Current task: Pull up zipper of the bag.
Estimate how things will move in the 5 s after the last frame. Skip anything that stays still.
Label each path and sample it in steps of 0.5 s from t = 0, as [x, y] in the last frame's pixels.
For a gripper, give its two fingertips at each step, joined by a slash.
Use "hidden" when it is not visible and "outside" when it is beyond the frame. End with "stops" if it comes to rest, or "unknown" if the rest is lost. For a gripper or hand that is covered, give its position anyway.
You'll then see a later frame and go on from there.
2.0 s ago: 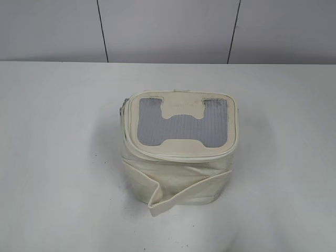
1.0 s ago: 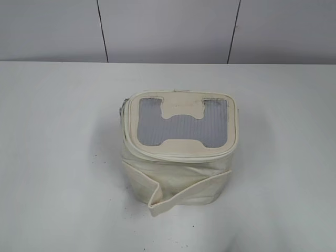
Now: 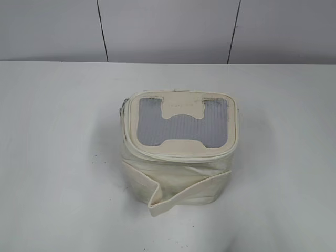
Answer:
metal zipper pull with ring: [123, 107] [123, 107] [123, 107] [123, 107] [123, 107] [122, 107] [121, 107] [119, 107] [119, 107] [121, 110] [121, 114]
robot's left gripper: outside outside outside/[2, 90] [46, 77]/[57, 73] [81, 82]/[91, 77] [85, 93]/[95, 88] [84, 95]/[95, 89] [92, 94]/[103, 96] [94, 107]/[106, 114] [106, 105]/[122, 110] [110, 113]/[126, 119]
robot's right gripper: outside outside [299, 52]/[329, 32] [228, 48]/[242, 32] [174, 67]/[185, 54] [147, 100]/[155, 87] [146, 107]/[151, 99] [147, 105]/[148, 104] stops

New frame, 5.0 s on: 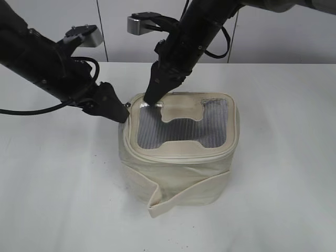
metal zipper pull with ring: [121, 113] [119, 120] [115, 123] [111, 134] [116, 159] [133, 180] [147, 177] [144, 176] stops
robot's left gripper: [109, 112]/[126, 119] [118, 117]/[121, 119] [112, 117]/[112, 117] [107, 127]/[107, 127] [111, 159]/[111, 159] [150, 197]/[150, 197] [183, 189]/[183, 189] [134, 157]/[151, 168] [125, 178]/[157, 188] [131, 180]/[163, 186] [141, 180]/[144, 181]
robot's right gripper: [147, 105]/[148, 104] [147, 105]/[148, 104] [146, 105]/[148, 104] [145, 101]/[147, 100] [147, 100]/[148, 99] [148, 99]/[149, 98] stops

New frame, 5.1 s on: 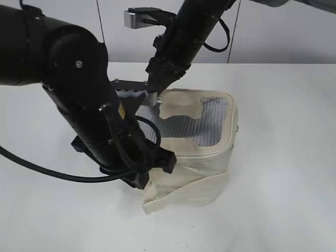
metal zipper pull with ring: [143, 174] [145, 173] [160, 174] [179, 171] [190, 172] [195, 174] [190, 174] stops
robot's left gripper: [141, 180]/[144, 181] [141, 178]/[144, 179] [161, 181]/[162, 182] [187, 174]/[187, 174] [198, 184]/[198, 184] [202, 193]/[202, 193] [149, 143]/[173, 158] [111, 91]/[136, 99] [135, 58]/[155, 61] [179, 62]/[196, 65] [193, 82]/[209, 86]
robot's right gripper: [148, 98]/[150, 97] [149, 98]/[150, 97] [149, 98]/[150, 97] [148, 98]/[150, 97] [148, 98]/[149, 97] [148, 98]/[149, 97] [143, 97]/[150, 94] [158, 89]/[172, 84] [202, 60]/[217, 58] [237, 68]/[254, 66] [263, 95]/[282, 93]

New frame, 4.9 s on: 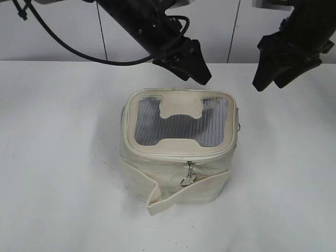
cream bag with mesh lid: [180, 147] [179, 147] [179, 147] [176, 148] [176, 148] [176, 148] [175, 148] [175, 148] [175, 148] [171, 150] [167, 151]
metal zipper pull with ring: [189, 176] [190, 177] [191, 177] [187, 178] [187, 178] [188, 177] [189, 176] [187, 178] [186, 179] [174, 180] [160, 178]
metal zipper pull with ring: [238, 122] hidden hidden hidden hidden hidden [236, 122] [239, 131] [239, 157] [203, 179] [164, 180]
robot's left gripper: [192, 78]/[208, 82] [207, 100]/[224, 106] [216, 106]/[218, 107] [211, 102]/[213, 103] [210, 102]/[212, 103] [209, 102]/[211, 103] [208, 100]/[210, 101] [208, 100]/[210, 101] [208, 101]/[210, 101] [207, 106]/[209, 107] [207, 107]/[209, 107]
robot's right gripper: [258, 90]/[277, 87] [280, 109]/[301, 107] [277, 134]/[298, 131] [250, 144]/[265, 139] [235, 144]/[247, 136] [221, 134]/[225, 131] [235, 129]/[236, 128] [245, 141]/[245, 141] [250, 171]/[250, 171] [202, 204]/[203, 204] [152, 190]/[152, 190]

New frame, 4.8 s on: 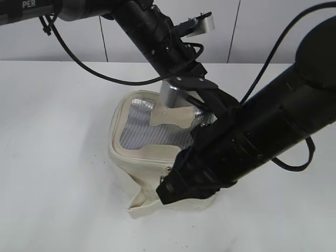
metal zipper pull with ring: [165, 179] [149, 175] [146, 175] [149, 177] stops
metal zipper pull with ring: [169, 181] [153, 177] [154, 177] [157, 177] stops
robot's left gripper: [207, 107]/[209, 108] [207, 106]/[208, 107] [204, 103]/[206, 103] [199, 86]/[210, 90] [142, 38]/[157, 44] outside outside outside stops
robot's right gripper: [160, 204]/[160, 203] [132, 191]/[133, 191] [132, 198]/[134, 197] [184, 166]/[217, 150] [275, 103]/[310, 99] [325, 105]/outside outside outside outside stops

